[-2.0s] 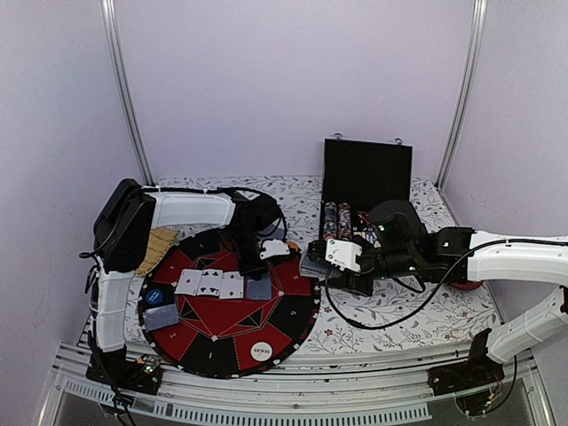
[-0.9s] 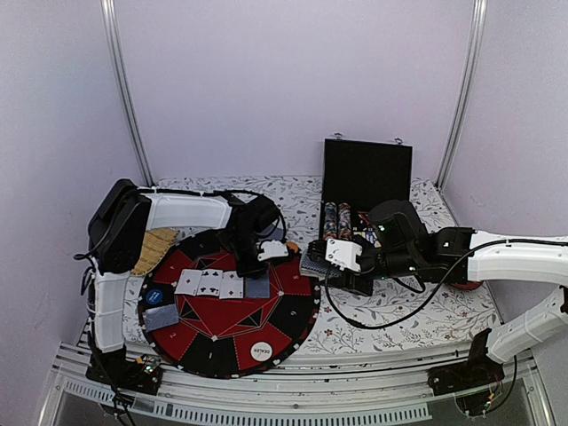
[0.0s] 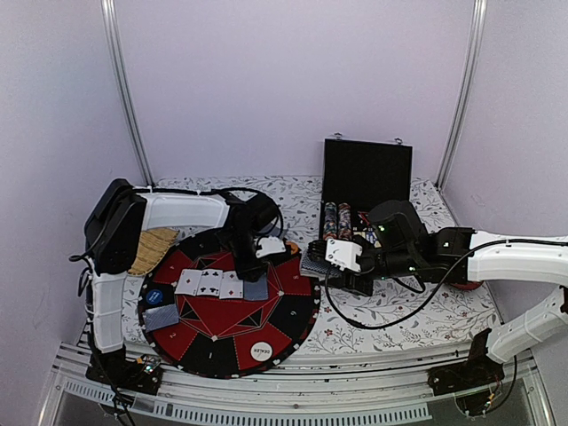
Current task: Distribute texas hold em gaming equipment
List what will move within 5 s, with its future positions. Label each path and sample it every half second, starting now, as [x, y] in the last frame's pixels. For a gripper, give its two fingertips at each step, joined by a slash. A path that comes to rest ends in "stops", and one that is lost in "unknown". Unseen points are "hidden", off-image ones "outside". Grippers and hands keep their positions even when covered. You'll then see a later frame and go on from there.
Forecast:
blue-backed playing card: [319, 262] [319, 262] [307, 259] [298, 257] [295, 256] [294, 256] [294, 255] [292, 251] [287, 242] [285, 241] [282, 241]
deck of blue-backed cards: [319, 265] [319, 265] [309, 263] [299, 260] [297, 260] [296, 260] [296, 261] [296, 263] [295, 262] [291, 265] [287, 265]
left gripper: [248, 279]/[255, 281] [260, 223]/[271, 215] [282, 258]/[269, 237] [291, 255]/[276, 238] [294, 253]/[286, 240] [286, 250]/[283, 240] [298, 255]/[295, 244] [299, 256]/[298, 246] [290, 251]/[290, 243] [286, 250]/[286, 244] [285, 249]/[285, 244]
right gripper: [310, 253]/[313, 267] [310, 253]/[313, 267] [298, 249]/[303, 265] [289, 245]/[293, 262] [287, 245]/[291, 262] [287, 245]/[291, 262] [287, 246]/[291, 263] [289, 248]/[292, 264] [288, 247]/[291, 264] [282, 252]/[287, 267] [277, 254]/[283, 268]

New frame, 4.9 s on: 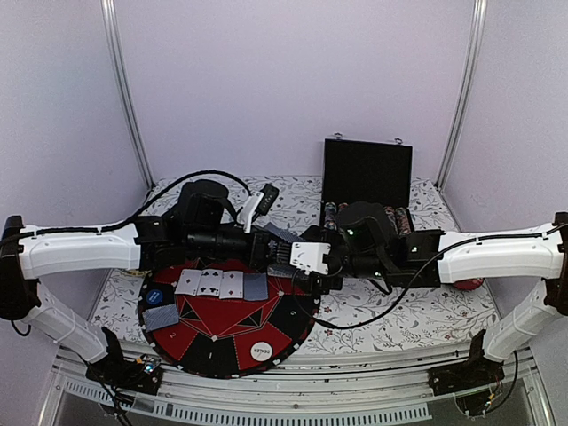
blue-backed playing card: [282, 241] [281, 241] [280, 241] [278, 242] [275, 243] [273, 243] [271, 243] [269, 242] [266, 244] [263, 246] [260, 249]
deck of blue-backed cards: [288, 265] [287, 265] [286, 265] [285, 264] [287, 261] [288, 260] [288, 260] [288, 259] [296, 262] [308, 267] [321, 271]
left gripper: [285, 249]/[285, 244] [284, 249]/[284, 244] [283, 249]/[283, 244] [281, 250]/[281, 244] [276, 251]/[277, 243] [274, 252]/[274, 245] [272, 253]/[273, 248] [271, 254]/[271, 250] [264, 253]/[264, 249] [255, 250]/[256, 247] [246, 247]/[247, 245]
right gripper: [277, 254]/[283, 268] [275, 254]/[282, 268] [274, 254]/[280, 268] [273, 253]/[280, 267] [275, 250]/[282, 264] [275, 248]/[282, 263] [275, 248]/[282, 262] [274, 247]/[281, 262] [282, 251]/[290, 265] [293, 256]/[301, 269] [305, 261]/[313, 274]

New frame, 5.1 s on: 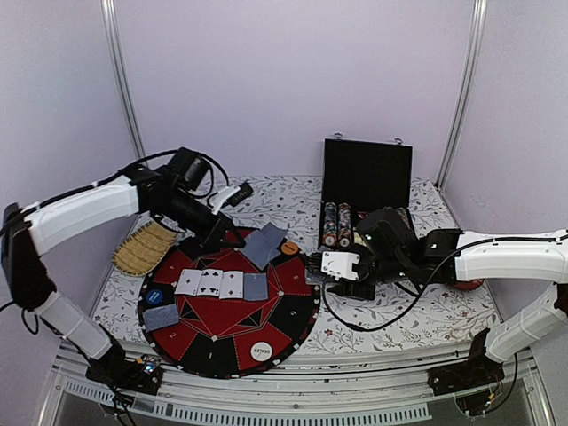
blue-backed playing card: [259, 249] [281, 282] [285, 289] [283, 286] stops
deck of blue-backed cards: [324, 272] [332, 274] [335, 273] [335, 273] [335, 274] [339, 285] [351, 299] [363, 307] [358, 309] stops
left gripper: [243, 247]/[245, 244] [268, 274]/[271, 272] [276, 281]/[278, 279] [276, 278]/[278, 277] [272, 278]/[276, 278] [274, 271]/[280, 269] [258, 262]/[267, 256] [231, 253]/[242, 245] [224, 243]/[236, 233] [217, 240]/[230, 228] [186, 221]/[197, 203]
right gripper: [308, 263]/[316, 275] [315, 266]/[324, 277] [318, 264]/[327, 276] [319, 264]/[328, 276] [319, 265]/[328, 277] [322, 277]/[331, 288] [333, 291]/[343, 303] [343, 299]/[353, 311] [336, 296]/[351, 313] [343, 272]/[362, 299] [381, 176]/[385, 226]

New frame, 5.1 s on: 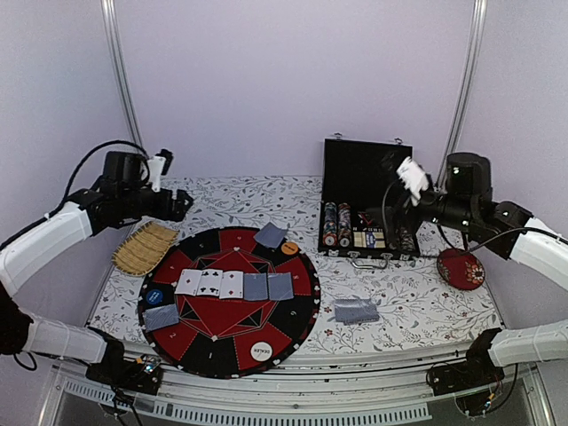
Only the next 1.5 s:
left gripper: [181, 218]/[192, 200] [149, 241]/[144, 216] [151, 255]/[146, 227] [156, 258]/[151, 229]
right gripper: [387, 162]/[389, 216] [433, 206]/[434, 231] [437, 222]/[434, 247] [430, 217]/[430, 244]

